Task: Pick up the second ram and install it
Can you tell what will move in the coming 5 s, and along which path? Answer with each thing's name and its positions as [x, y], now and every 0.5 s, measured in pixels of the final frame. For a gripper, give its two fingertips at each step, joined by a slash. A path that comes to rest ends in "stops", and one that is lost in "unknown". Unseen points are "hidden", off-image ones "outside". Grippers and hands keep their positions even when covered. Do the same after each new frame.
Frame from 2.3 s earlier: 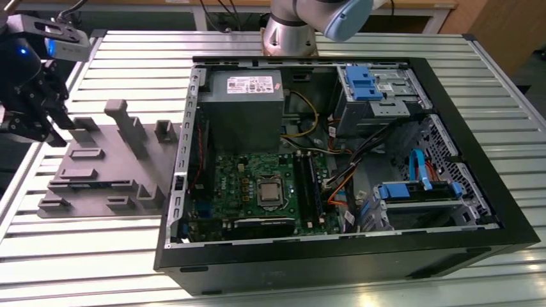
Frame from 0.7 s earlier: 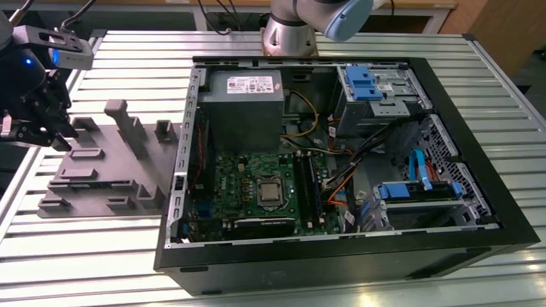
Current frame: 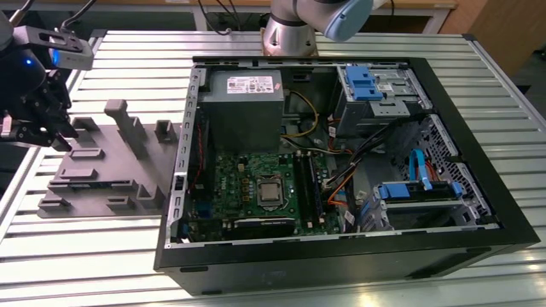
gripper: [71, 139]/[65, 151] [71, 141]/[65, 154] [73, 146]/[67, 159] [74, 150]/[69, 163] [76, 156]/[70, 169] [77, 162]/[72, 175] [79, 167]/[74, 180] [82, 170]/[77, 183] [84, 173]/[79, 186] [87, 176]/[82, 188] [89, 177]/[84, 190]

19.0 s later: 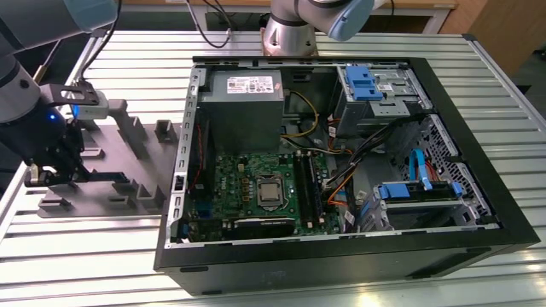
RAM stick: [85, 177] [84, 176] [82, 174] [81, 173] [80, 171] [78, 169] [77, 168] [75, 167] stops
gripper: [83, 179]/[82, 181] [82, 178]/[81, 180] [80, 176]/[79, 178] [78, 174]/[78, 176] [77, 173]/[76, 175] [75, 171]/[75, 173] [75, 170]/[74, 172] [73, 169]/[72, 171] stops

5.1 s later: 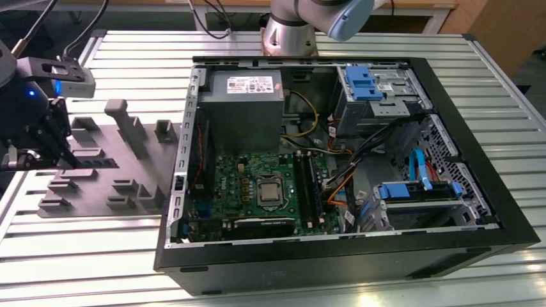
RAM stick: [73, 164] [72, 163] [71, 162] [70, 160] [69, 159] [68, 158] [67, 157] [66, 156] [64, 154] [62, 152] [60, 149]
gripper: [70, 166]/[69, 168] [69, 165]/[68, 167] [68, 164]/[67, 166] [67, 163]/[66, 165] [66, 162]/[65, 164] [65, 161]/[64, 163] [64, 159]/[63, 162] [63, 158]/[62, 160] [61, 156]/[60, 159] [59, 154]/[58, 156] [57, 151]/[56, 154]

